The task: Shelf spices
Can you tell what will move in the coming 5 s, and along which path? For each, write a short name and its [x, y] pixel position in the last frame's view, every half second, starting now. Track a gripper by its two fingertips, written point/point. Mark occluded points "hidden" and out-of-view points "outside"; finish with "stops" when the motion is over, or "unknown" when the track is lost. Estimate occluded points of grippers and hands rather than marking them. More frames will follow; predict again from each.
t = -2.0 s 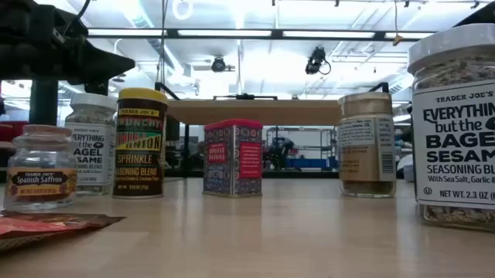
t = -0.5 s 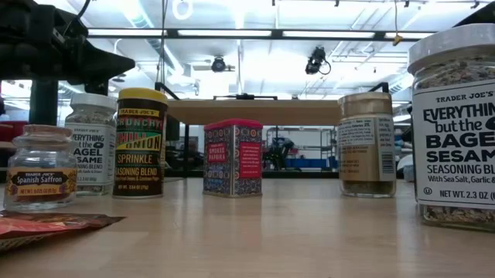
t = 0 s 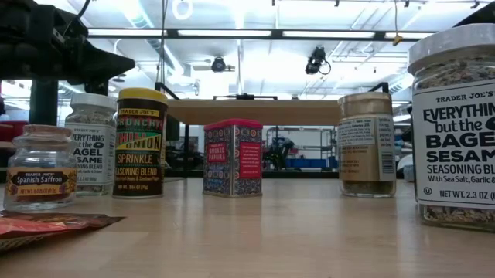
robot's left gripper: [134, 66]/[134, 65] [134, 65]/[134, 65] [134, 66]/[134, 65] [134, 65]/[134, 65] [134, 66]/[134, 65] [134, 65]/[134, 65] [133, 50]/[133, 48] [131, 29]/[130, 28] [123, 9]/[122, 7] [123, 11]/[123, 9] [129, 22]/outside

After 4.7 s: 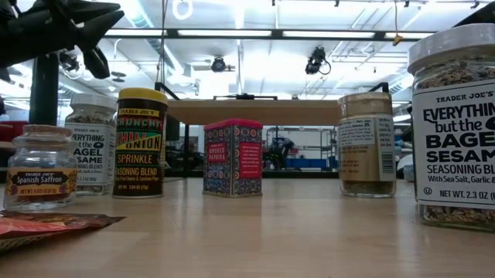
small white-lidded bagel seasoning jar: [90, 144] [90, 144] [90, 144] [90, 144] [90, 144] [90, 144] [90, 144] [90, 144] [95, 144] [100, 145] [105, 145]
robot's left gripper: [125, 14]/[121, 7] [130, 23]/outside [128, 9]/outside [138, 31]/[131, 3] [136, 38]/[128, 11] [114, 52]/[104, 26] [105, 92]/[94, 75] [99, 97]/[88, 80] [96, 113]/[84, 101] [100, 119]/[89, 109] [102, 118]/[91, 109]

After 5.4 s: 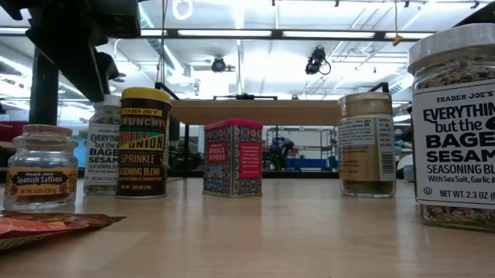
yellow-lidded chili onion seasoning can: [144, 143] [150, 142] [152, 142] [153, 142] [157, 142] stops
robot's left gripper: [111, 113]/[102, 101] [117, 109]/[108, 95] [117, 109]/[108, 95] [117, 109]/[107, 95] [135, 94]/[125, 76] [138, 92]/[122, 77] [138, 92]/[123, 77] [139, 91]/[122, 76] [153, 83]/[141, 66] [160, 83]/[149, 59] [147, 83]/[116, 51]

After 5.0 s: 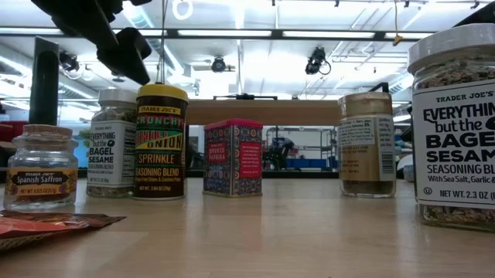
small white-lidded bagel seasoning jar: [114, 143] [114, 143] [114, 143] [115, 143] [115, 144] [117, 143] [124, 127] [154, 67] [179, 55] [194, 69] [201, 86]
yellow-lidded chili onion seasoning can: [161, 142] [161, 142] [161, 142] [161, 142] [161, 142] [161, 142] [162, 142] [182, 142] [187, 142] stops
robot's left gripper: [147, 83]/[116, 51] [141, 94]/[107, 76] [141, 126]/[104, 119] [151, 136]/[116, 138] [137, 144]/[106, 147] [138, 143]/[112, 145] [136, 137]/[113, 137] [168, 67]/[153, 59] [194, 55]/[189, 47] [201, 73]/[198, 69] [204, 92]/[203, 90]

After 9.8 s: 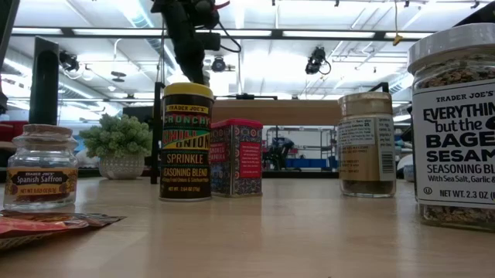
robot's left gripper: [203, 93]/[203, 91] [212, 90]/[215, 86] [222, 82]/[228, 79] [214, 35]/[227, 30] [189, 1]/outside [173, 40]/[175, 23] [164, 73]/[163, 53] [162, 78]/[153, 49] [162, 76]/[151, 42] stops
robot's right gripper: [404, 140]/[402, 140] [404, 140]/[402, 140] [404, 139]/[402, 140] [403, 140]/[402, 140] [404, 139]/[402, 140] [404, 140]/[402, 140] [404, 139]/[402, 140] [403, 140]/[401, 139] [385, 80]/[384, 83] [378, 43]/[378, 44] [361, 52]/[361, 52]

